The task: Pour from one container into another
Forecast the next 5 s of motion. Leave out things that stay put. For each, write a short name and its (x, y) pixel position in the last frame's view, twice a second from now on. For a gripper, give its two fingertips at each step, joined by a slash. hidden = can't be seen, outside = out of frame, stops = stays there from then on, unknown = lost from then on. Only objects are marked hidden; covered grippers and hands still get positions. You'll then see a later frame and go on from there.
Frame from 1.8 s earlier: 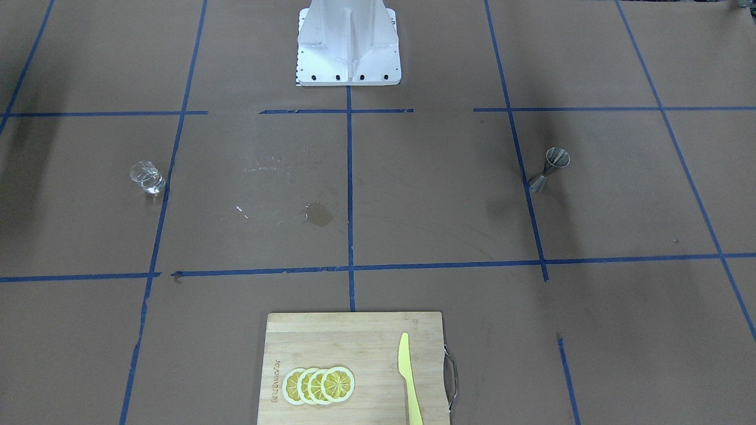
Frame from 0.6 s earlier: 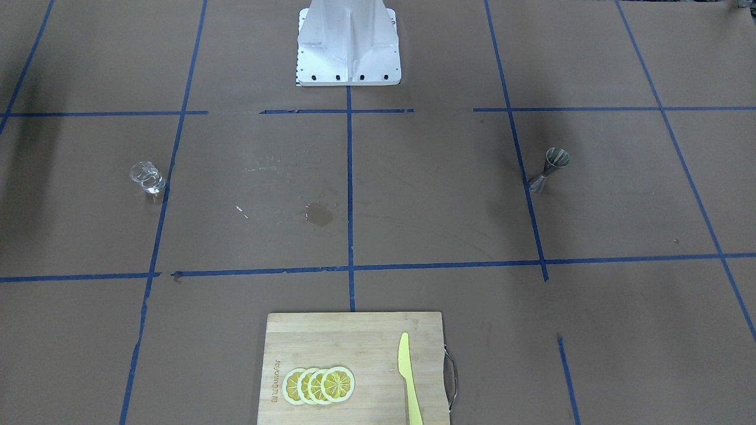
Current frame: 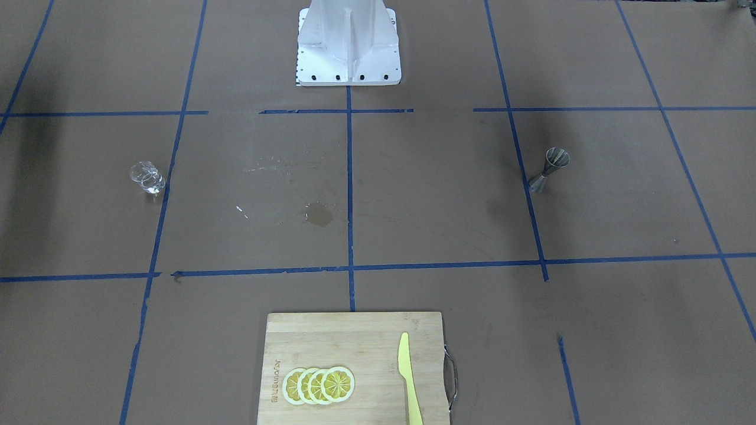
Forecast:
robot's left gripper: outside outside outside outside outside/(739, 182) (740, 158)/(684, 140) (743, 131)/(685, 115) (711, 133)/(655, 118) (661, 146)/(611, 135) (633, 150)/(586, 141) (596, 157)/(553, 148)

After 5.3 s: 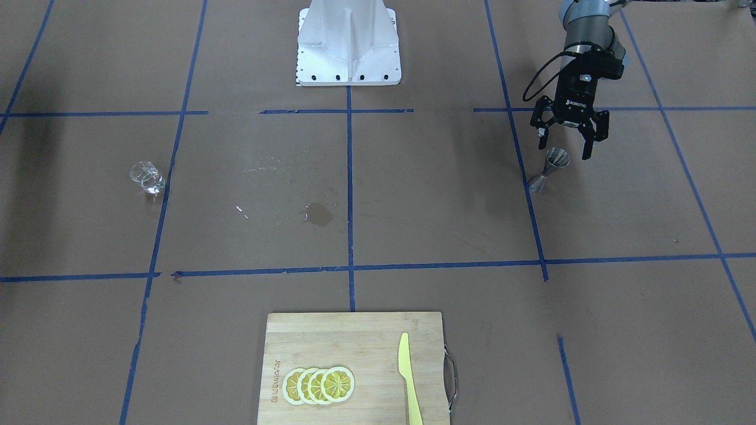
robot's left gripper: (585, 159)/(544, 150) (574, 167)/(534, 158) (567, 173)/(528, 165) (563, 176)/(524, 168) (562, 178)/(526, 170) (559, 179)/(529, 172) (556, 179)/(527, 172) (557, 180)/(528, 173) (556, 181)/(532, 176) (549, 181)/(540, 178) (547, 176)/(537, 173)

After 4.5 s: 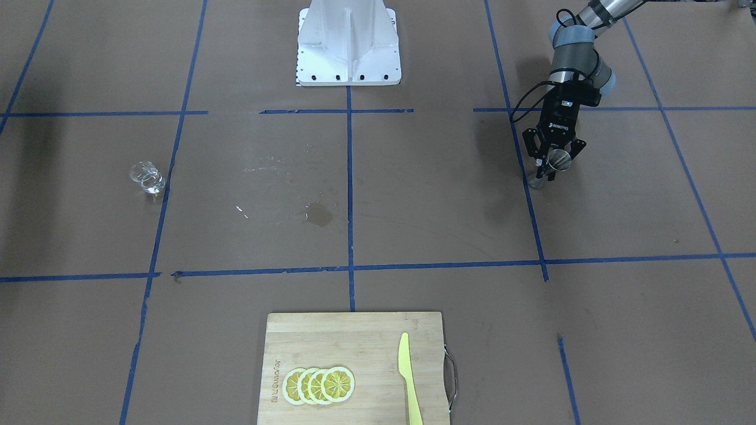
steel double-cone jigger: (549, 169) (547, 163) (543, 158) (503, 165) (462, 171) (424, 176) (394, 177) (364, 178) (356, 179) stops
robot's left gripper: (549, 181)/(540, 178) (547, 177)/(537, 174) (542, 173)/(533, 169) (543, 180)/(535, 174) (489, 186)/(483, 178) (414, 192)/(411, 183) (366, 191)/(364, 182) (352, 190)/(350, 182) stops
robot's right gripper: outside outside outside outside outside outside outside outside (13, 152)/outside (88, 143)/(39, 151) (120, 146)/(75, 152)

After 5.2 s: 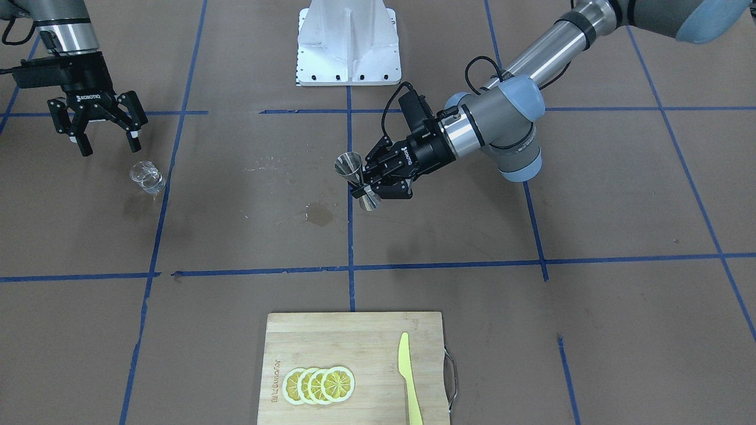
robot's right gripper: (134, 153)/(89, 157) (148, 163)/(102, 164) (161, 173)/(116, 173) (164, 179)/(119, 179) (168, 186)/(124, 185) (166, 190)/(126, 188) (162, 192)/(132, 191) (160, 192)/(136, 191) (161, 190)/(138, 190) (165, 184)/(140, 184) (165, 191)/(138, 192)

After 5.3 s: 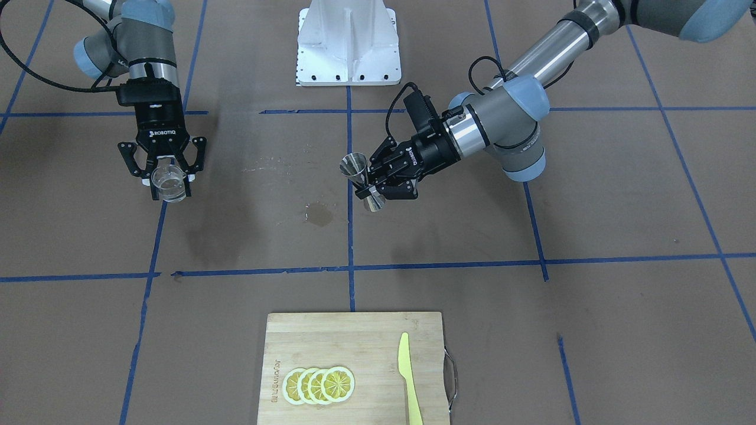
small clear glass cup: (169, 183) (219, 176) (260, 169) (279, 162) (299, 156) (310, 152) (315, 150) stops
robot's right gripper: (186, 199)/(157, 202) (250, 202)/(220, 206) (274, 188)/(242, 193) (288, 186)/(256, 189) (313, 176)/(283, 177) (330, 174)/(301, 173) (331, 175)/(304, 172) (330, 172)/(306, 168) (330, 169)/(309, 164) stops

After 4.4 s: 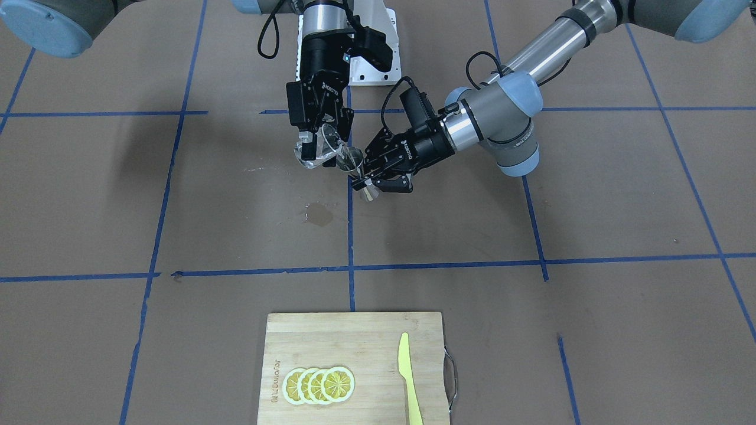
robot's right gripper: (328, 169)/(309, 163) (327, 169)/(310, 163) (326, 168)/(311, 161) (325, 168)/(311, 161) (325, 168)/(311, 161) (324, 168)/(311, 161) (323, 167)/(311, 159) (324, 167)/(313, 159) (328, 168)/(318, 160) (333, 162)/(322, 153) (333, 156)/(319, 148)

